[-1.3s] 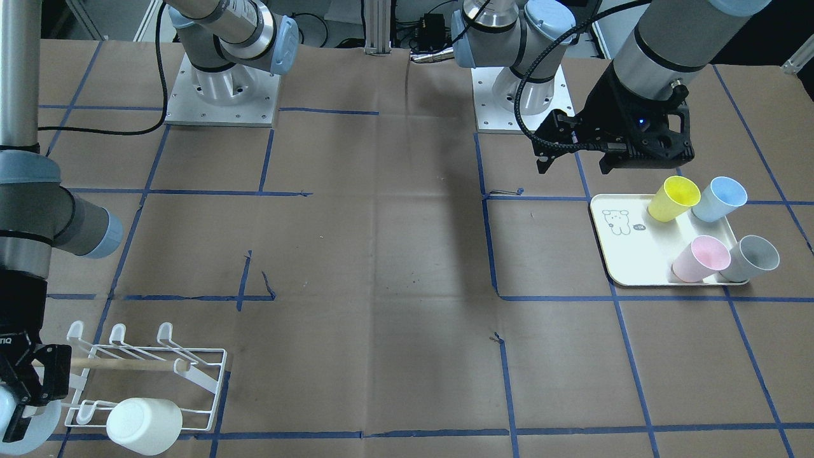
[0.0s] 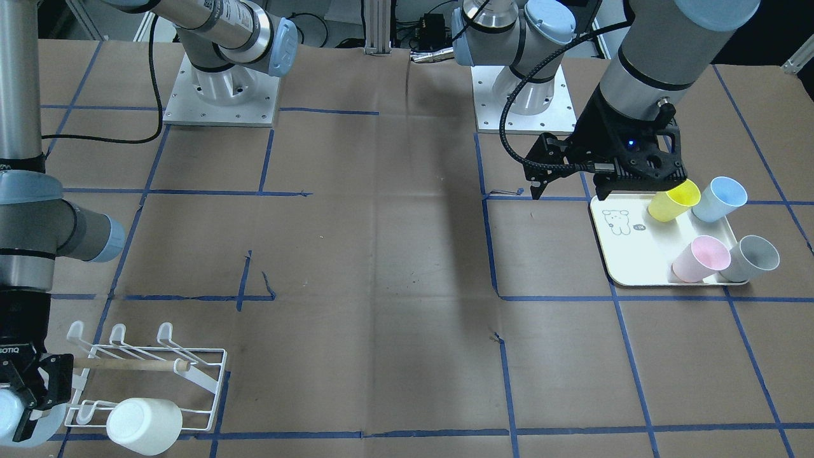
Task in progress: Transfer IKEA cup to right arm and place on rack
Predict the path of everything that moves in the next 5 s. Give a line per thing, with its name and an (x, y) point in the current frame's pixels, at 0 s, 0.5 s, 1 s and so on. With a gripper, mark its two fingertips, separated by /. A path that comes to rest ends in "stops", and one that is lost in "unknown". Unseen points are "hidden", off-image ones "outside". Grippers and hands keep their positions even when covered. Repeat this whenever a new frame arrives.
light blue plastic cup: (23, 417) (37, 416) (51, 415) (56, 417) stops
robot's right gripper: (20, 448)/outside (20, 443)/outside (32, 435)/outside (6, 426)/outside outside (56, 344)/outside (172, 262)/(104, 262) (211, 164)/(150, 166) (216, 115)/(155, 116) (228, 134)/(167, 137) (232, 138)/(171, 141)

